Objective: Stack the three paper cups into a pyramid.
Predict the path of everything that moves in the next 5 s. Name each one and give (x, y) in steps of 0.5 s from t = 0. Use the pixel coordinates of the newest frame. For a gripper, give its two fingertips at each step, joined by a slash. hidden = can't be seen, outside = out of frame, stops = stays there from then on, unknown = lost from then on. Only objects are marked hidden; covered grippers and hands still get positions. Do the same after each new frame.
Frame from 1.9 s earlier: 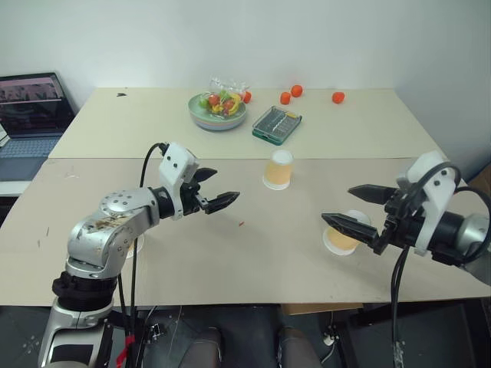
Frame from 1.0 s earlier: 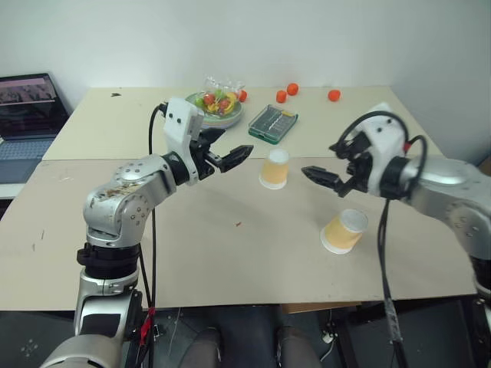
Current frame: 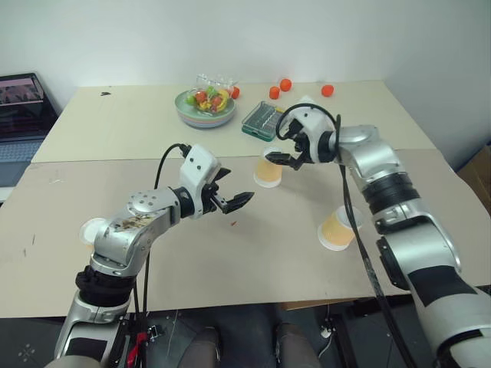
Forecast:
yellow paper cup: (269, 168) (269, 168) (269, 168) (265, 168) (262, 169) (262, 169) (262, 169) (262, 169) (263, 165) (263, 161) (249, 190)
left gripper: (255, 192)/(231, 170) (256, 190)/(232, 169) (260, 189)/(236, 167) (262, 189)/(237, 168) (264, 189)/(239, 169) (264, 189)/(239, 169) (262, 188)/(236, 168) (258, 187)/(232, 166) (253, 184)/(227, 163) (225, 177)/(201, 154) (194, 171)/(172, 140)
right gripper: (265, 156)/(282, 136) (253, 166)/(269, 146) (264, 151)/(281, 130) (263, 150)/(280, 128) (261, 151)/(277, 129) (258, 161)/(274, 140) (258, 164)/(272, 143) (258, 165)/(271, 145) (260, 161)/(270, 144) (263, 158)/(274, 139) (250, 187)/(260, 167)

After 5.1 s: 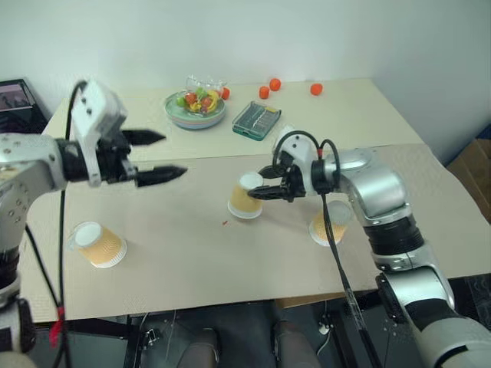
yellow paper cup: (246, 195) (213, 212) (215, 217) (216, 217) (220, 217) stops
yellow paper cup: (330, 224) (331, 224) (331, 224) (333, 224) (337, 226) (336, 226) (336, 226) (337, 226) (336, 227) (337, 226) (291, 217)
yellow paper cup: (100, 244) (102, 242) (102, 242) (104, 241) (110, 238) stops
left gripper: (188, 169)/(166, 137) (197, 182)/(179, 146) (206, 178)/(187, 143) (219, 189)/(205, 152) (230, 194)/(219, 156) (237, 190)/(227, 153) (236, 186)/(226, 149) (238, 176)/(227, 139) (240, 174)/(228, 138) stops
right gripper: (247, 193)/(257, 173) (212, 209)/(222, 189) (210, 215)/(226, 187) (256, 188)/(272, 165) (337, 217)/(357, 194) (350, 221)/(377, 204) (331, 214)/(355, 199) (327, 215)/(350, 201) (326, 218)/(349, 204) (327, 218)/(348, 205) (280, 212)/(299, 197)

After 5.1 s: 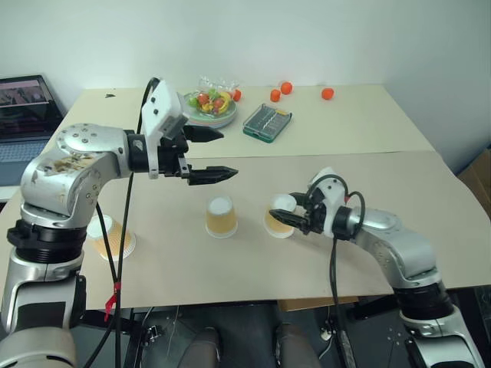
yellow paper cup: (220, 217) (218, 217) (218, 217) (213, 218) (215, 218) (214, 218) (213, 218) stops
yellow paper cup: (280, 215) (260, 208) (250, 212) (249, 219) (250, 220) (249, 220) (249, 221) stops
left gripper: (239, 171)/(224, 136) (238, 171)/(222, 136) (239, 170)/(222, 136) (240, 170)/(224, 136) (242, 169)/(226, 136) (202, 184)/(179, 156) (153, 203)/(122, 182) (104, 222)/(64, 207) (110, 219)/(71, 208) (111, 216)/(72, 208) (117, 220)/(78, 212)
right gripper: (269, 211)/(286, 195) (248, 204)/(265, 186) (237, 210)/(254, 190) (232, 215)/(249, 194) (259, 176)/(275, 156) (271, 187)/(281, 162) (268, 191)/(271, 163) (265, 195)/(262, 163) (266, 193)/(265, 163) (267, 192)/(269, 162) (266, 189)/(269, 160)

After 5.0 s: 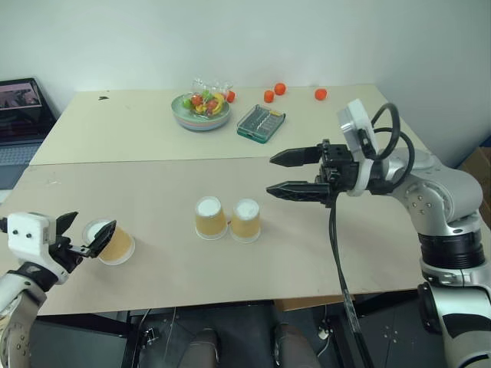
yellow paper cup: (110, 242) (112, 241) (104, 243) (105, 241) (104, 238) (104, 238) (102, 239) (105, 239) (123, 219) (189, 151) (231, 155)
left gripper: (117, 220)/(78, 212) (128, 216)/(92, 205) (126, 210)/(89, 200) (128, 212)/(91, 202) (127, 211)/(90, 201) (125, 217)/(87, 208) (123, 213)/(84, 205) (119, 224)/(83, 218) (136, 208)/(102, 201) (204, 147)/(174, 126) (245, 157)/(222, 130)
right gripper: (266, 189)/(269, 160) (266, 189)/(270, 160) (268, 191)/(273, 163) (269, 192)/(274, 163) (268, 194)/(273, 166) (268, 197)/(272, 170) (268, 199)/(272, 171) (268, 199)/(272, 171) (267, 203)/(273, 174) (268, 224)/(274, 192) (267, 238)/(277, 208)

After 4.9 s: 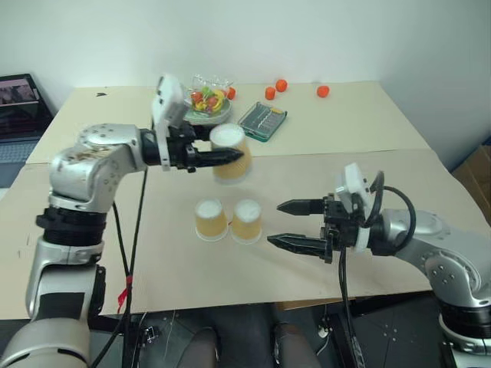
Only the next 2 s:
yellow paper cup: (230, 153) (235, 166) (232, 175) (230, 185) (227, 195)
left gripper: (245, 154)/(219, 128) (248, 166)/(230, 136) (247, 171)/(232, 141) (246, 176)/(234, 146) (245, 176)/(234, 146)
right gripper: (267, 238)/(276, 208) (269, 238)/(282, 209) (270, 235)/(283, 207) (271, 232)/(285, 204) (273, 228)/(287, 202)

